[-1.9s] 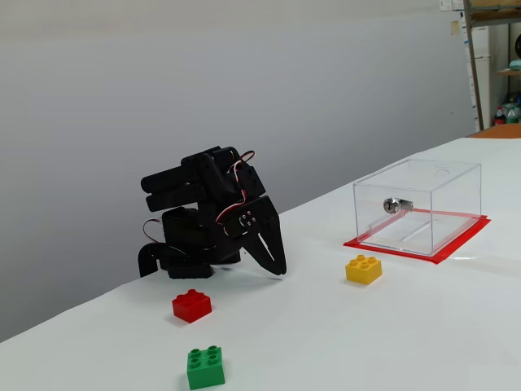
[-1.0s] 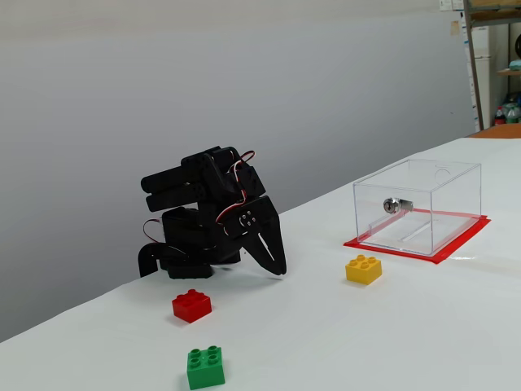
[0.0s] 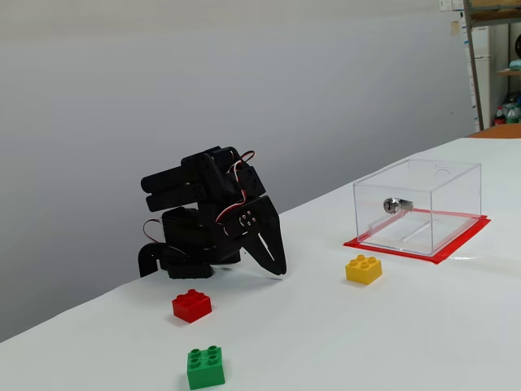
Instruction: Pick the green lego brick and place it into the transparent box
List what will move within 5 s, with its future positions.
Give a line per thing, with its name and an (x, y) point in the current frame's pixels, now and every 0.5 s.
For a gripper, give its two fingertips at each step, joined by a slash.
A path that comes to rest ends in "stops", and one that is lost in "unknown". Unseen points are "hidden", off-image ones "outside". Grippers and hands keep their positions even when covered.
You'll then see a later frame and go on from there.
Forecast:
gripper: (283, 271)/(283, 271) (283, 271)/(283, 271) (283, 271)/(283, 271) (283, 271)/(283, 271) (284, 253)/(284, 253) (255, 244)/(255, 244) (242, 262)/(242, 262) (222, 305)/(222, 305) (213, 316)/(213, 316) (221, 327)/(161, 337) (232, 351)/(171, 362)

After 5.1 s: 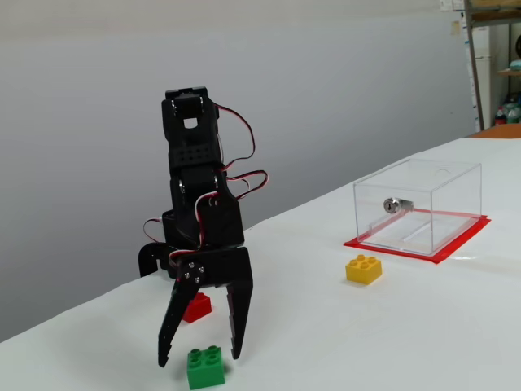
green lego brick: (205, 368) (205, 368) (217, 364) (214, 302) (236, 219) (287, 156) (337, 121) (366, 112) (385, 125) (403, 142) (410, 160)
gripper: (230, 356)/(169, 367) (224, 364)/(163, 375) (227, 366)/(199, 371) (222, 340)/(192, 344) (245, 240)/(216, 242) (303, 176)/(278, 181) (356, 125)/(346, 132) (368, 111)/(369, 116) (383, 132)/(389, 137) (387, 147)/(395, 152) (392, 153)/(400, 158)

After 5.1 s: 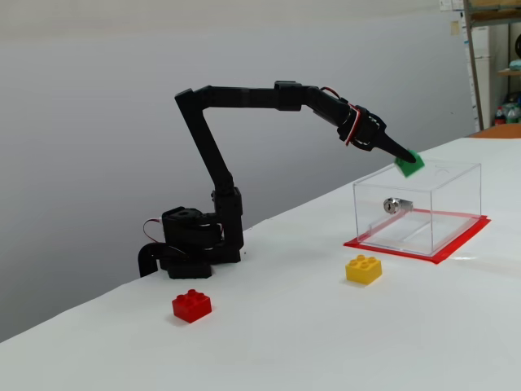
green lego brick: (409, 163) (418, 218) stops
gripper: (391, 153)/(402, 159) (391, 152)/(408, 163) (404, 139)/(415, 149) (391, 134)/(391, 134) (353, 153)/(353, 153) (326, 177)/(326, 177) (326, 226)/(326, 226) (294, 269)/(294, 269) (283, 271)/(283, 271) stops

